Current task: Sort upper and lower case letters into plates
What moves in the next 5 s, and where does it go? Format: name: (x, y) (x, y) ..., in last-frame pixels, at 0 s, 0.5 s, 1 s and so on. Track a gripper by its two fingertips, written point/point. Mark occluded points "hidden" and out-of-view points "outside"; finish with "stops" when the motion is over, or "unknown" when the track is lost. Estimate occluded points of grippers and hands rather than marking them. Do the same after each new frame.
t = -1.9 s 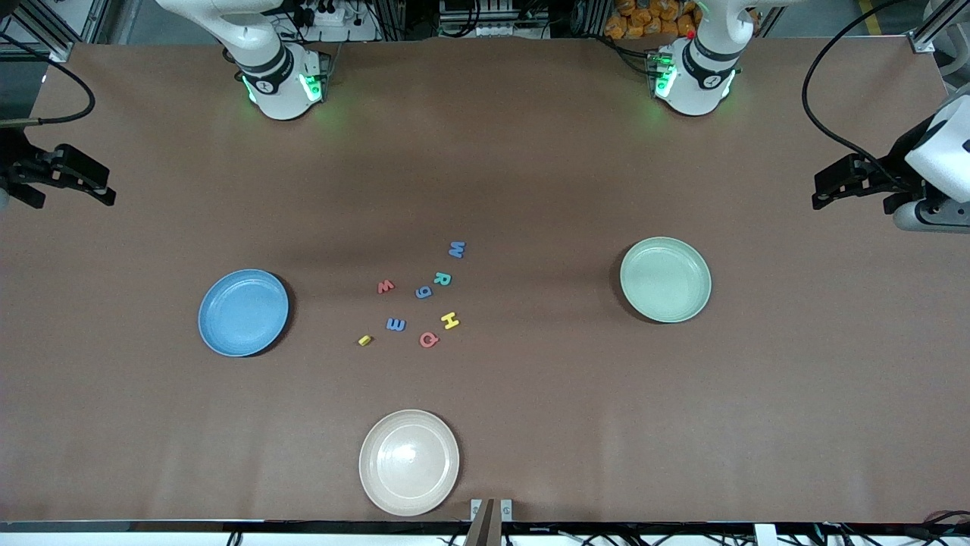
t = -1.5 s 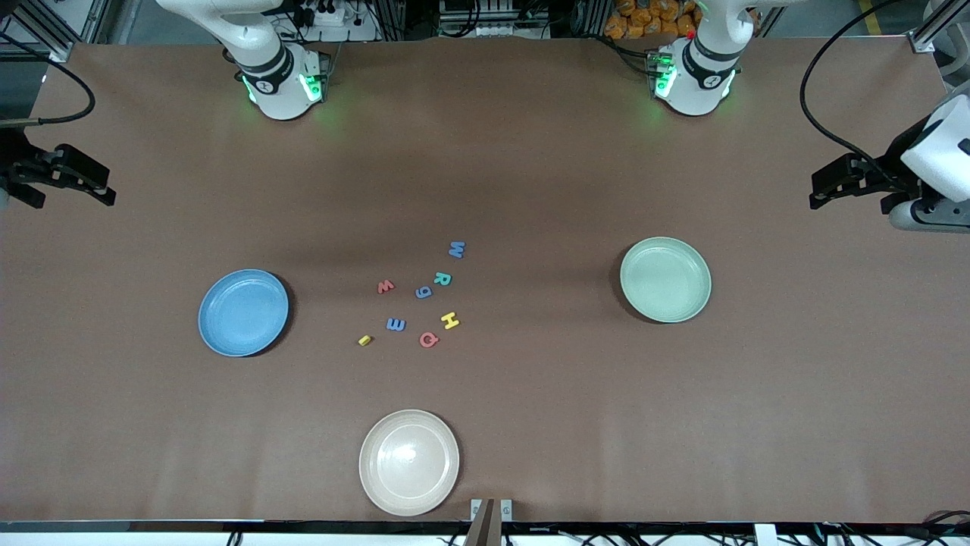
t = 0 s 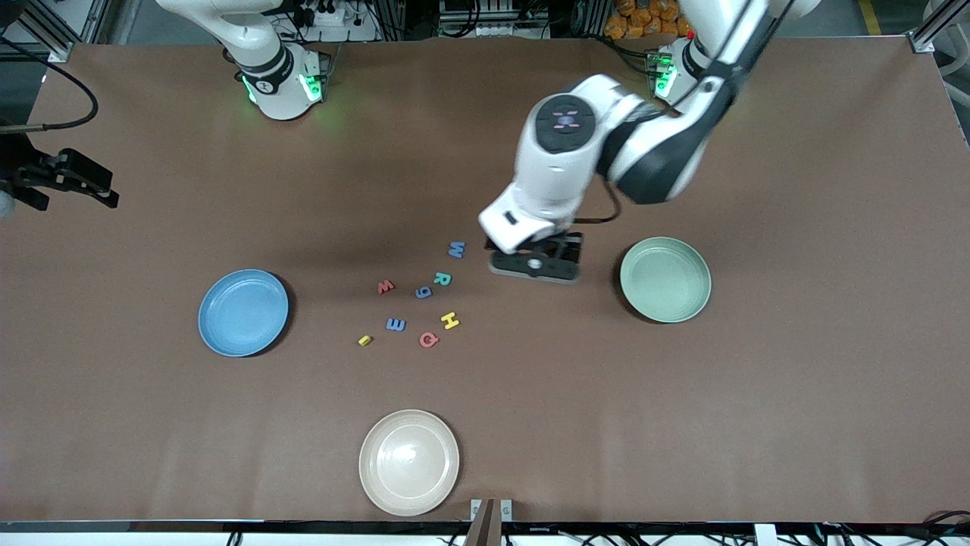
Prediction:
robot's left gripper: (500, 258)/(550, 266) (425, 247)/(465, 256) (429, 249)/(466, 256) (440, 248)/(471, 253) (446, 248)/(472, 252) (448, 249)/(470, 253) (452, 250)/(467, 252) (469, 245)/(482, 247) (525, 248)/(539, 252) (603, 270)/(618, 276) (634, 265)/(648, 271)
robot's right gripper: (53, 207)/(117, 204) (62, 213)/(124, 210) (116, 262)/(171, 265) (192, 286)/(238, 301) (219, 297)/(255, 324) (262, 322)/(291, 356) (285, 331)/(310, 367) (297, 332)/(321, 367) (319, 339)/(342, 374) (351, 325)/(374, 357) (353, 320)/(375, 350)

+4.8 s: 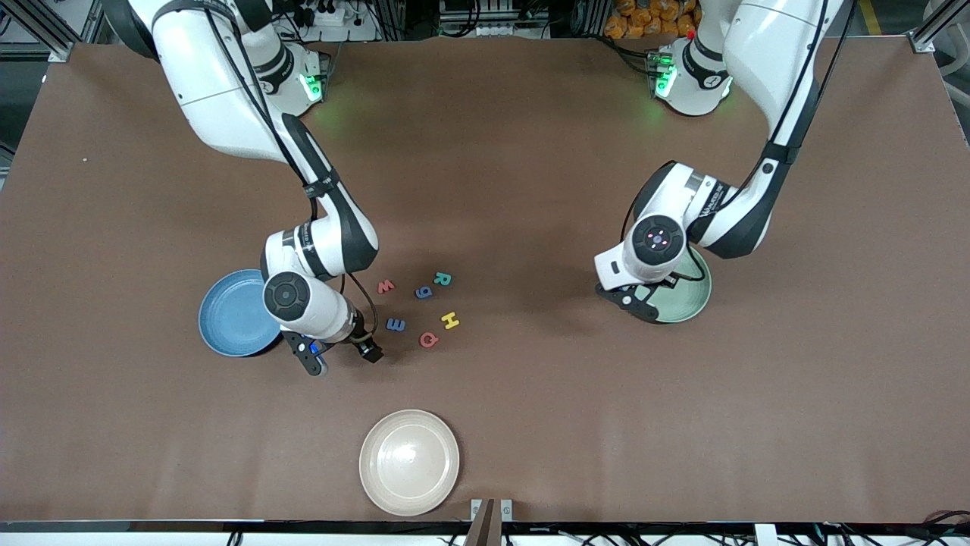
robot's left gripper: (632, 270)/(646, 277) (635, 262)/(649, 268) (614, 256)/(651, 273) (547, 257)/(587, 269) (474, 262)/(514, 273) (443, 264)/(480, 281) (424, 269)/(461, 280) (428, 279)/(459, 283) (428, 276)/(452, 279) stops
robot's right gripper: (354, 320)/(377, 351) (351, 322)/(373, 352) (352, 323)/(375, 353) (358, 323)/(381, 352) (359, 325)/(380, 352) (367, 339)/(371, 345) (351, 347)/(353, 351) (278, 340)/(281, 343) (246, 310)/(249, 313) (230, 298)/(253, 317) (229, 301)/(260, 325)

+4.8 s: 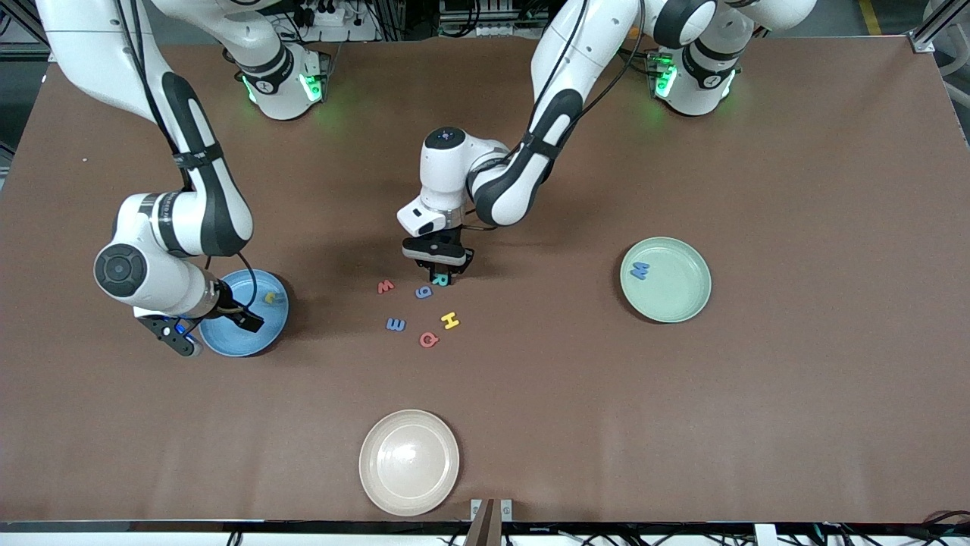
teal letter R: (440, 279) (461, 292) (473, 299) hidden hidden (674, 275) stops
robot's left gripper: (431, 278)/(447, 281) (442, 288)/(457, 290) (489, 297)/(504, 299) (599, 282)/(615, 288) (649, 266)/(665, 272) (658, 264)/(685, 278) (596, 262)/(636, 276) (544, 280)/(584, 294) (530, 295)/(568, 313) (516, 301)/(551, 323) (519, 304)/(552, 328)
robot's right gripper: (227, 298)/(258, 322) (237, 304)/(269, 328) (282, 302)/(312, 329) (348, 294)/(374, 323) (385, 282)/(406, 314) (411, 280)/(429, 312) (416, 278)/(435, 309) (416, 278)/(434, 310) (415, 277)/(432, 309) (419, 282)/(431, 305) (417, 294)/(422, 303)

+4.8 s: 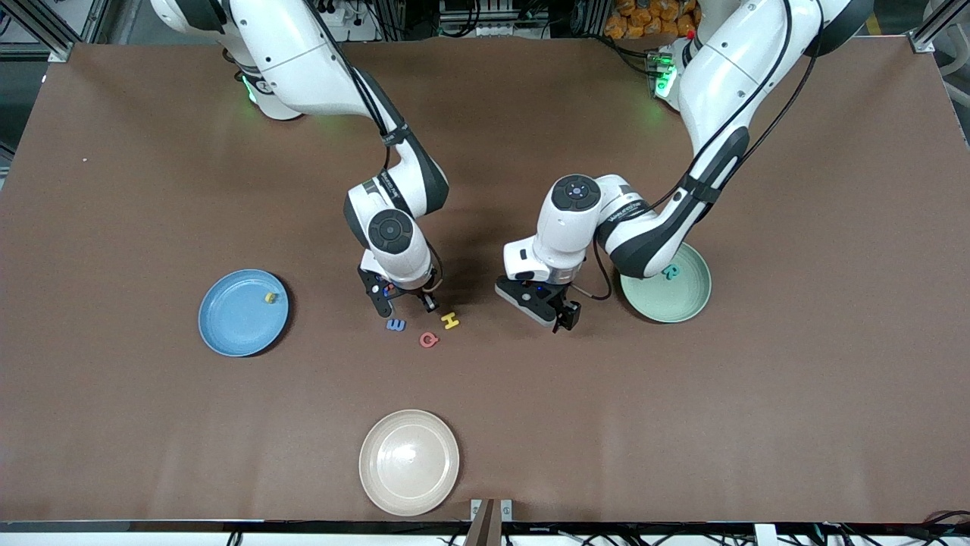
robot's left gripper: (519, 305)/(554, 329) (516, 304)/(550, 328) (468, 300)/(502, 323) (436, 294)/(469, 316) (434, 298)/(463, 319) (439, 308)/(458, 324) (440, 310)/(460, 328) (445, 314)/(463, 332) (441, 313)/(457, 329) (436, 312)/(450, 327) (438, 316)/(447, 326)
robot's right gripper: (424, 290)/(429, 300) (378, 303)/(384, 313) (280, 317)/(286, 327) (219, 312)/(228, 321) (214, 303)/(229, 316) (206, 294)/(236, 321) (207, 294)/(237, 321) (209, 296)/(240, 323) (222, 296)/(253, 323) (228, 296)/(257, 323) (236, 296)/(265, 324)

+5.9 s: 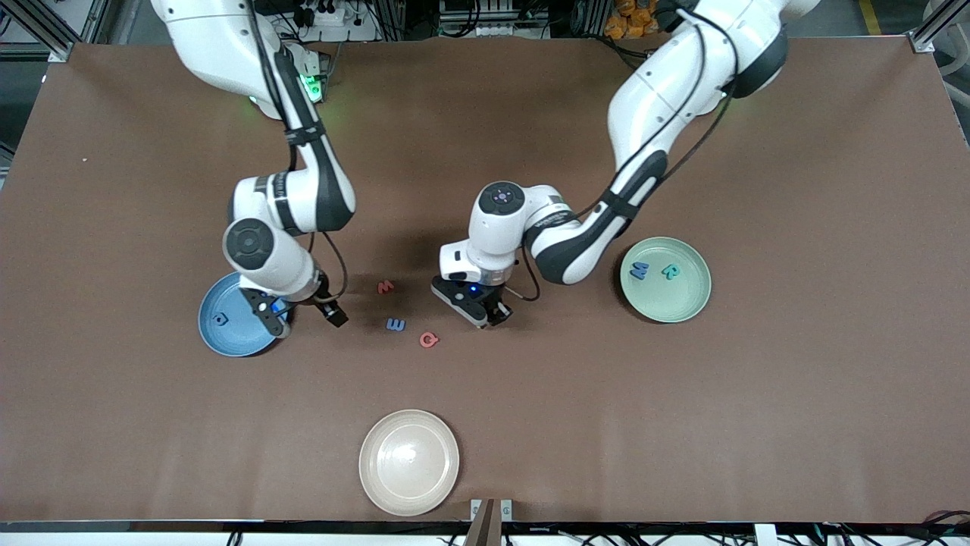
robot's left gripper: (472, 316)/(482, 325) (552, 303)/(563, 313) (635, 265)/(646, 275) (656, 260)/(667, 270) (646, 251)/(675, 278) (585, 263)/(616, 287) (535, 295)/(566, 320) (482, 318)/(513, 348) (461, 321)/(488, 352) (441, 317)/(466, 346) (417, 310)/(443, 335)
robot's right gripper: (319, 285)/(342, 316) (352, 282)/(371, 314) (370, 271)/(388, 302) (375, 268)/(393, 299) (378, 268)/(395, 298) (381, 268)/(398, 298) (385, 273)/(399, 297) (390, 283)/(397, 294) (384, 288)/(390, 298) (351, 300)/(357, 310) (277, 301)/(284, 311)

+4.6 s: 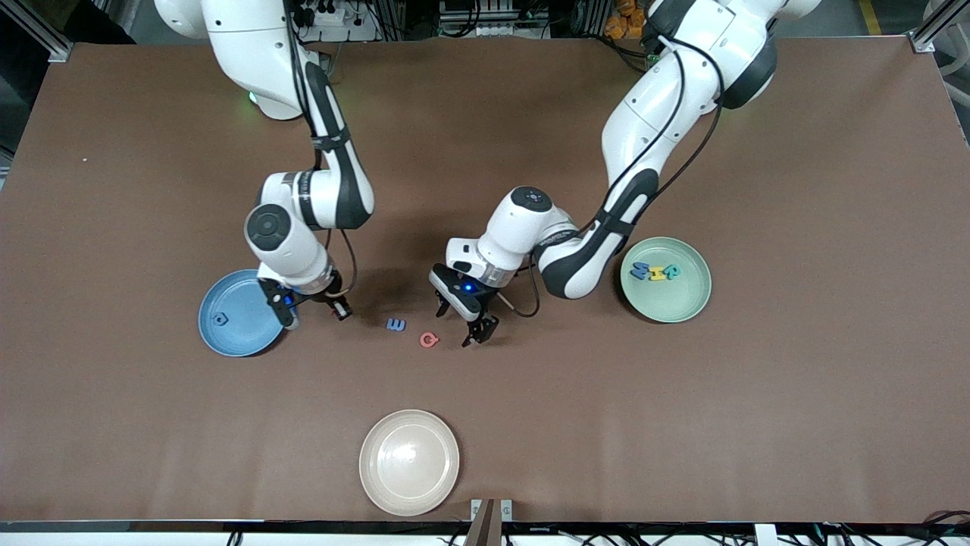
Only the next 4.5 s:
robot's left gripper: (438, 317)/(462, 344) (417, 311)/(442, 335) (417, 321)/(438, 339) (421, 329)/(442, 347) (421, 332)/(442, 350) (419, 337)/(439, 353) (412, 329)/(431, 345) (418, 334)/(437, 350) (419, 336)/(436, 350) (423, 342)/(434, 352)
robot's right gripper: (341, 302)/(347, 312) (262, 301)/(270, 310) (228, 290)/(245, 311) (226, 286)/(251, 315) (229, 289)/(255, 318) (245, 293)/(271, 322) (270, 293)/(296, 321) stops

